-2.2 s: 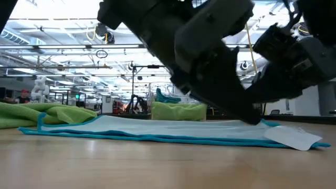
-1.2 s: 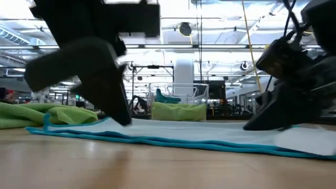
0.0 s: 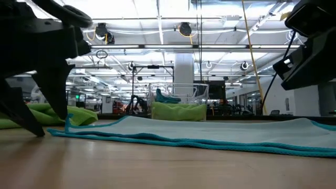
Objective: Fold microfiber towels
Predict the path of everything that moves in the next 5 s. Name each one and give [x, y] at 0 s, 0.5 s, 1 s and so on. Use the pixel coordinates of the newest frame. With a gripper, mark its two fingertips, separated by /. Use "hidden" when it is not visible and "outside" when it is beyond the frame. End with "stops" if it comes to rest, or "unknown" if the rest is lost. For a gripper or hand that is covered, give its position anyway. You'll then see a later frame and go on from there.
white towel with teal trim: [202, 135] [202, 135] [205, 135] [213, 133] [213, 131] [211, 131] [210, 131] [206, 129] [200, 115] [198, 106] [203, 101]
robot's left gripper: [68, 119]/[46, 135] [82, 122]/[59, 138] [74, 133]/[73, 134] [100, 95]/[99, 95] [108, 66]/[107, 66] [112, 65]/[111, 65] [121, 61]/[120, 62] [93, 64]/[75, 74] [96, 107]/[75, 135] [113, 88]/[102, 117] [115, 100]/[108, 121]
robot's right gripper: [285, 92]/[283, 93] [285, 92]/[283, 92] [272, 90]/[270, 91] [209, 56]/[207, 63] [114, 62]/[135, 72] [106, 66]/[124, 76] [117, 79]/[118, 79] [125, 86]/[125, 86] [132, 86]/[132, 87] [158, 29]/[158, 29] [161, 17]/[161, 18]

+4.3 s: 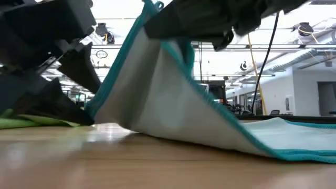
white towel with teal trim: [197, 108] [201, 103] [205, 98] [219, 88] [220, 63] [219, 50] [241, 65] [251, 83] [252, 102] [250, 125] [248, 135]
robot's left gripper: [105, 97]/[91, 123] [117, 89]/[109, 115] [113, 105]/[112, 117] [116, 92]/[116, 93] [148, 25]/[148, 25] outside outside outside outside [189, 76]/[190, 75] [188, 96]/[190, 96]
robot's right gripper: [144, 43]/[144, 43] [161, 19]/[161, 19] [166, 12]/[166, 12] [176, 18]/[176, 18] outside outside outside outside outside [304, 88]/[303, 89] [292, 95]/[289, 98]

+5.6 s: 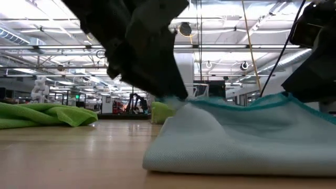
white towel with teal trim: [246, 139] [245, 141] [240, 141] [233, 139] [231, 138] [231, 138] [231, 138] [235, 138] [239, 129] [242, 122] [243, 123]
robot's left gripper: [172, 100]/[185, 98] [188, 59]/[202, 50] [180, 120]/[192, 127] [167, 117]/[174, 125] [167, 72]/[168, 73] [145, 62]/[120, 67] [151, 118]/[126, 152] [153, 143]/[145, 153] [158, 130]/[158, 131] [167, 96]/[167, 96] [172, 94]/[171, 95]
robot's right gripper: [280, 97]/[276, 110] [294, 62]/[278, 73] [261, 123]/[252, 120] [244, 120]/[242, 119] [270, 45]/[255, 56] [319, 65]/[286, 79] outside outside/[319, 75] outside outside outside

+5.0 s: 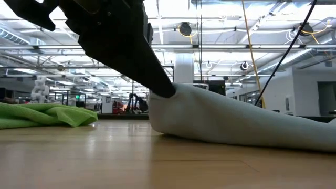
white towel with teal trim: [243, 123] [244, 124] [243, 125] [247, 112] [257, 100] [261, 106] [255, 88] [252, 120] [256, 127] [256, 129] [255, 132]
robot's left gripper: [171, 94]/[171, 95] [176, 97]/[176, 97] [175, 99]/[175, 99] [172, 89]/[172, 89] [191, 62]/[191, 62] [193, 74]/[193, 74] [203, 30]/[203, 30] [184, 93]/[184, 93] [183, 82]/[189, 80] [215, 83]/[223, 82] [192, 127]/[198, 133]
robot's right gripper: outside outside outside outside outside outside outside outside [329, 103]/[316, 106] [282, 70]/[274, 76] [274, 147]/[273, 147]

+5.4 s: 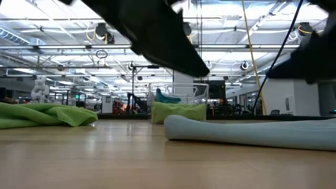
white towel with teal trim: [255, 133] [255, 133] [255, 133] [254, 131] [252, 109] [247, 111] [236, 110] [231, 107] [228, 98] [234, 71] [226, 62]
robot's left gripper: [201, 78]/[206, 77] [198, 48]/[201, 51] [198, 119]/[195, 144] [191, 132]/[190, 134] [196, 88]/[196, 89] [197, 71]/[197, 71] [187, 78]/[187, 79] [193, 75]/[193, 75] [192, 73]/[193, 73] [193, 50]/[194, 49] [189, 16]/[190, 15]
robot's right gripper: [271, 85]/[267, 87] [288, 74]/[281, 79] [326, 60]/[311, 70] [301, 56]/[289, 65] [226, 79]/[225, 81] [212, 97]/[215, 99] [212, 88]/[215, 94] [188, 106]/[204, 113] [202, 107]/[204, 107] [208, 73]/[210, 74] [223, 45]/[220, 54]

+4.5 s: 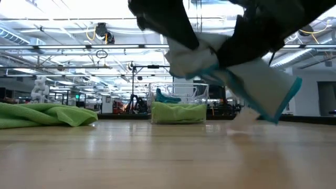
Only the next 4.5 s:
white towel with teal trim: [234, 71] [226, 62] [207, 68] [228, 46] [239, 30] [260, 13] [260, 9] [278, 8] [260, 3] [229, 7]
robot's left gripper: [193, 50]/[194, 49] [189, 16]/[190, 15] [174, 9]/[174, 9] outside outside outside outside outside outside outside
robot's right gripper: [208, 73]/[210, 74] [223, 45]/[220, 54] [254, 27]/[243, 42] [240, 25]/[232, 41] outside/[211, 40] outside/[206, 27] outside outside outside outside

